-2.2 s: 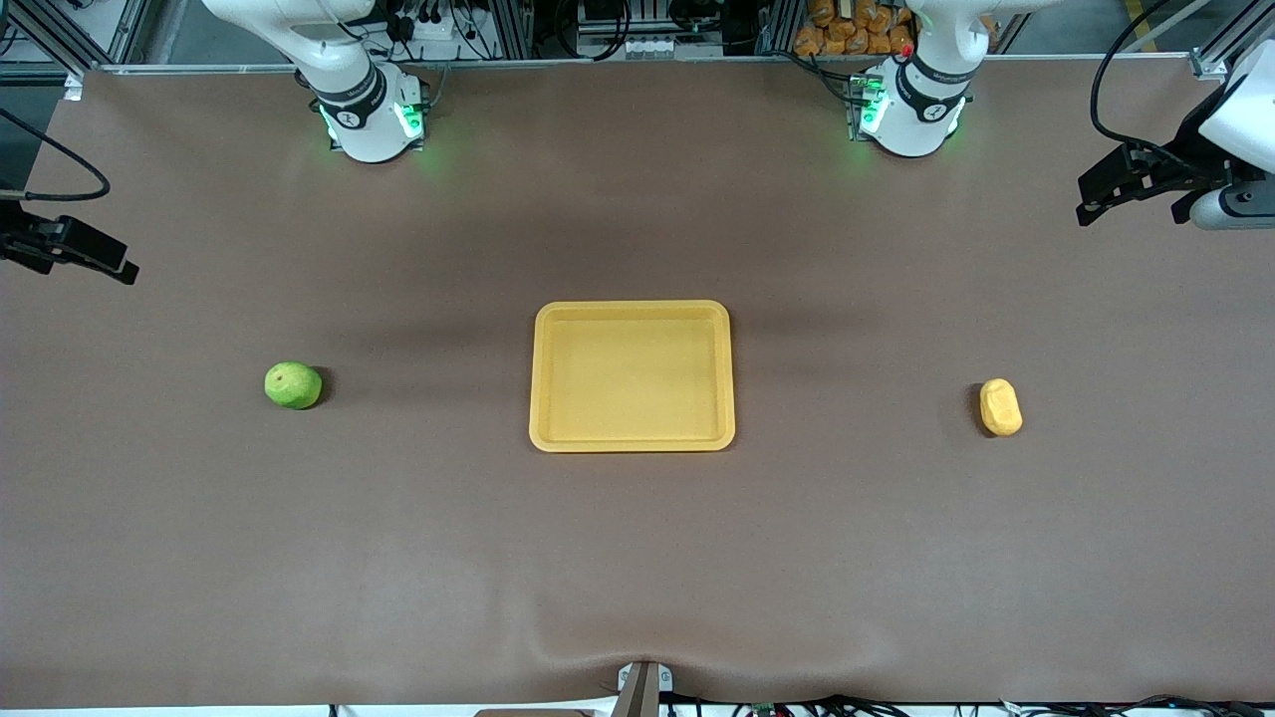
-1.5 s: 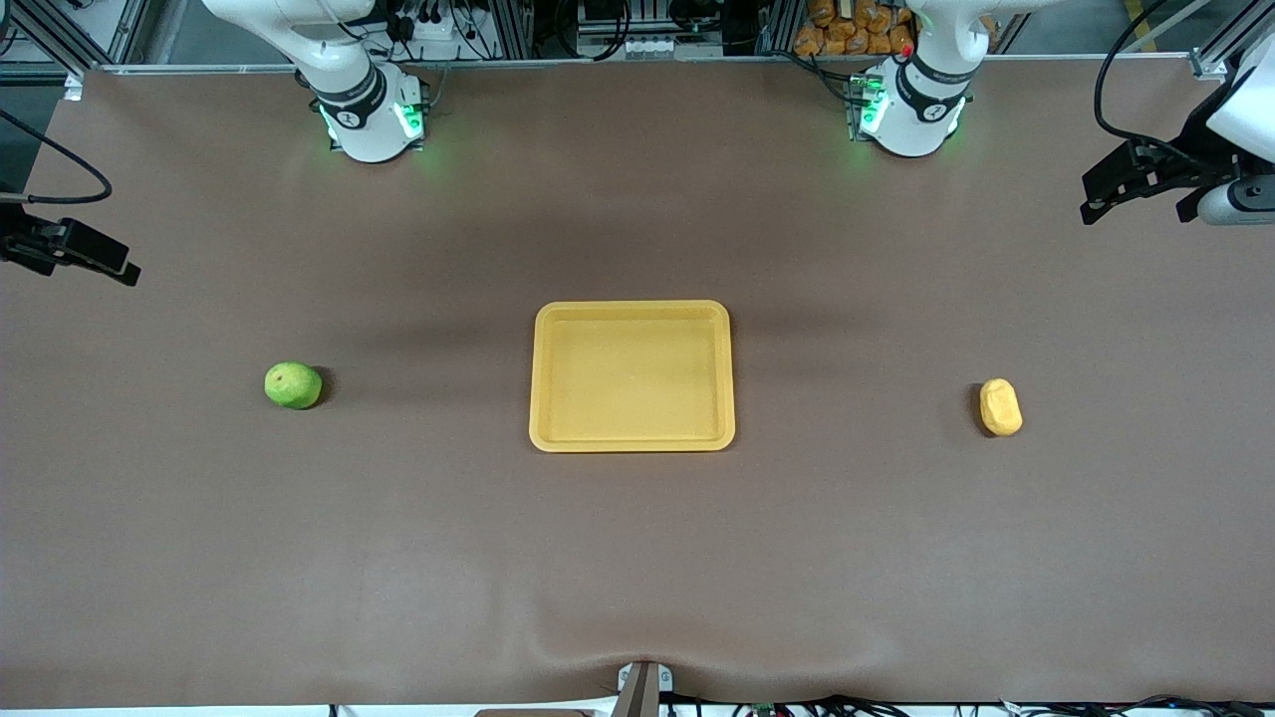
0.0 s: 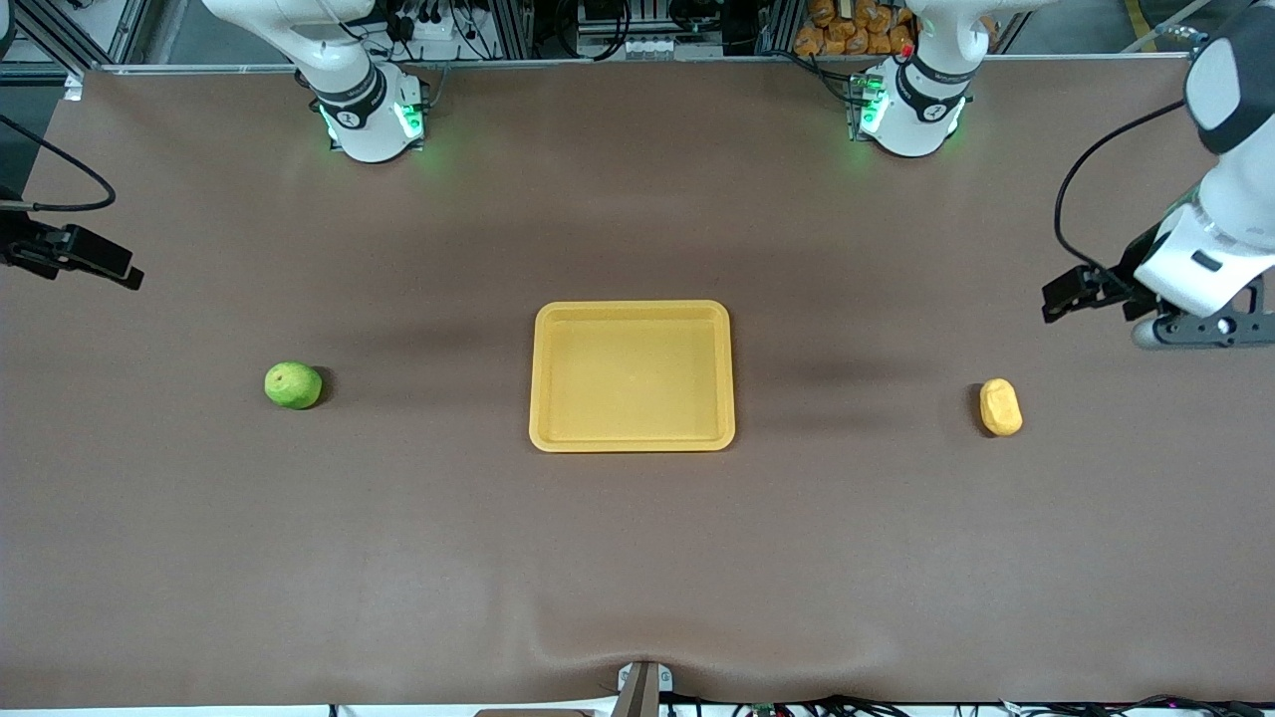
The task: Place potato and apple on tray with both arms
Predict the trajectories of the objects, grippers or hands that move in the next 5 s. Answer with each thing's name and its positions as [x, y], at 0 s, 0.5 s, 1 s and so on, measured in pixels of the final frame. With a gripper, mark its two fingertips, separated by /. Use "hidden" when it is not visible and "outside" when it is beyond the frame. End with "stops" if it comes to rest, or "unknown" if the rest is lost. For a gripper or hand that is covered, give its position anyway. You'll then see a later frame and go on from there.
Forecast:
yellow potato: [1000, 406] [1000, 406] [1000, 406] [1000, 406] [1000, 406] [1000, 406] [1000, 406] [1000, 406] [993, 406] [980, 405] [960, 403]
robot's left gripper: [1057, 323]/[1134, 320] [1026, 361]/[1097, 359] [1008, 386]/[1073, 384] [999, 405]/[1061, 406] [1001, 412]/[1061, 414] [1001, 417]/[1058, 417] [996, 421]/[1047, 421] [990, 422]/[1038, 422] [994, 421]/[1024, 421] [988, 424]/[1017, 425] [951, 416]/[981, 420]
robot's right gripper: [60, 272]/[137, 282] [64, 274]/[141, 284] [65, 275]/[142, 284] [66, 276]/[142, 285] [68, 276]/[143, 286] [73, 281]/[148, 290] [101, 328]/[173, 335] [133, 361]/[202, 364] [147, 367]/[215, 370] [161, 378]/[227, 381] [200, 397]/[262, 396]

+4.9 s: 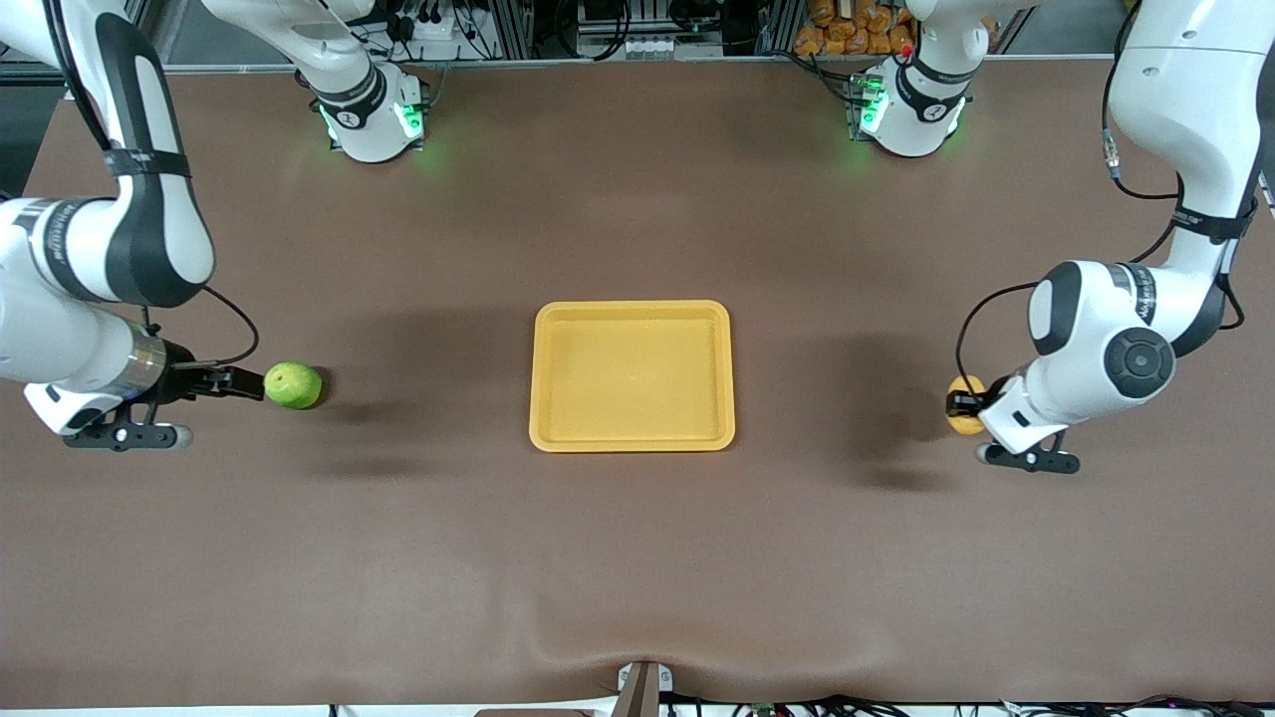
green apple: [293, 384] [293, 384] [293, 384] [293, 384] [285, 390] [289, 401] [325, 409] [379, 406] [436, 401] [492, 391] [550, 372]
yellow potato: [968, 404] [892, 390] [815, 375] [771, 366] hidden hidden hidden hidden hidden [705, 372] [705, 372]
robot's left gripper: [956, 418]/[986, 421] [891, 401]/[921, 405] [803, 388]/[834, 388] [739, 379]/[770, 378] [699, 378]/[729, 378] [695, 379]/[724, 379] [695, 378]/[723, 378] [686, 381]/[729, 381] [698, 405]/[755, 402] [778, 419]/[844, 414] [879, 421]/[952, 413]
robot's right gripper: [196, 394]/[258, 394] [228, 408]/[287, 401] [250, 399]/[304, 391] [262, 393]/[313, 386] [268, 391]/[312, 385] [232, 415]/[281, 398] [286, 427]/[332, 397] [389, 421]/[421, 376] [418, 431]/[430, 379] [493, 414]/[489, 365] [552, 390]/[544, 345]

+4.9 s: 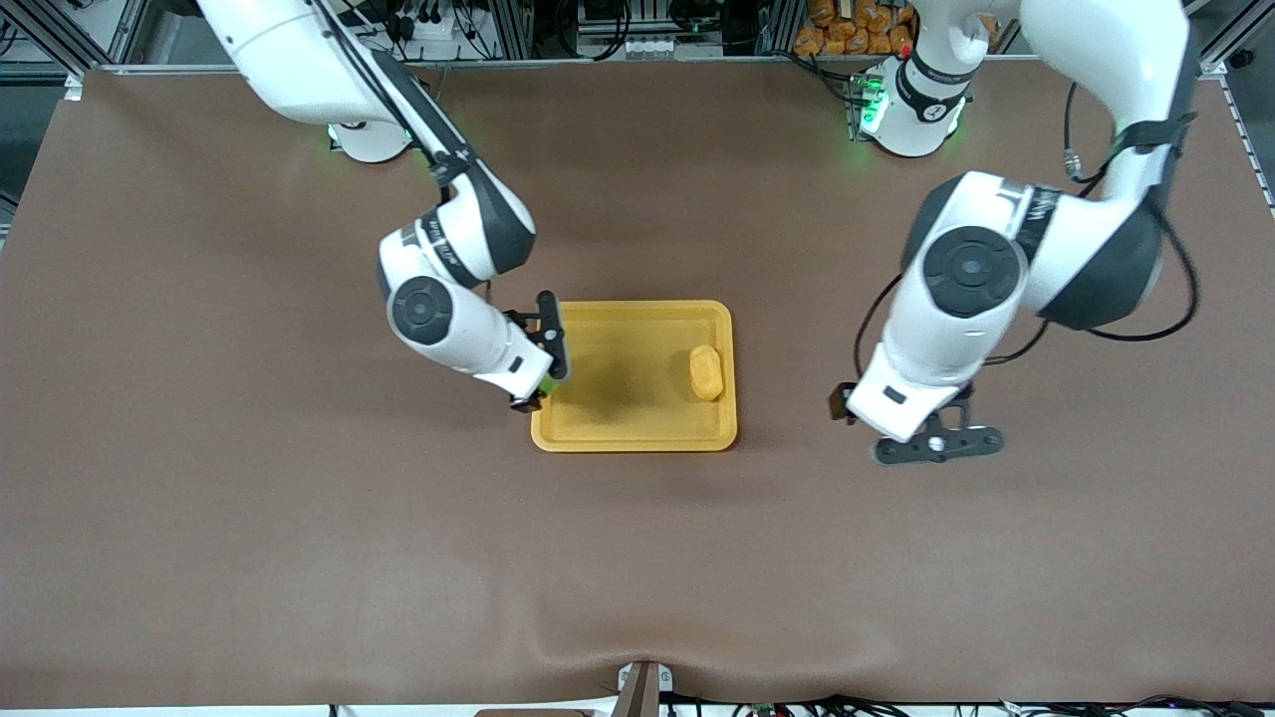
green apple: [540, 374] [568, 368] stops
robot's left gripper: [858, 423]/[929, 414] [929, 414]/[1004, 409] [987, 399]/[1066, 396] [1041, 370]/[1122, 368] [1063, 343]/[1148, 340] [1090, 311]/[1181, 306] [1089, 290]/[1181, 284] [1078, 253]/[1169, 249] stops
robot's right gripper: [539, 394]/[531, 348] [567, 388]/[559, 344] [576, 388]/[567, 345] [576, 393]/[566, 343] [547, 393]/[540, 340] [443, 403]/[456, 344] [299, 400]/[350, 349] [134, 354]/[204, 322] [87, 287]/[160, 275] [72, 251]/[144, 251] [25, 246]/[104, 248]

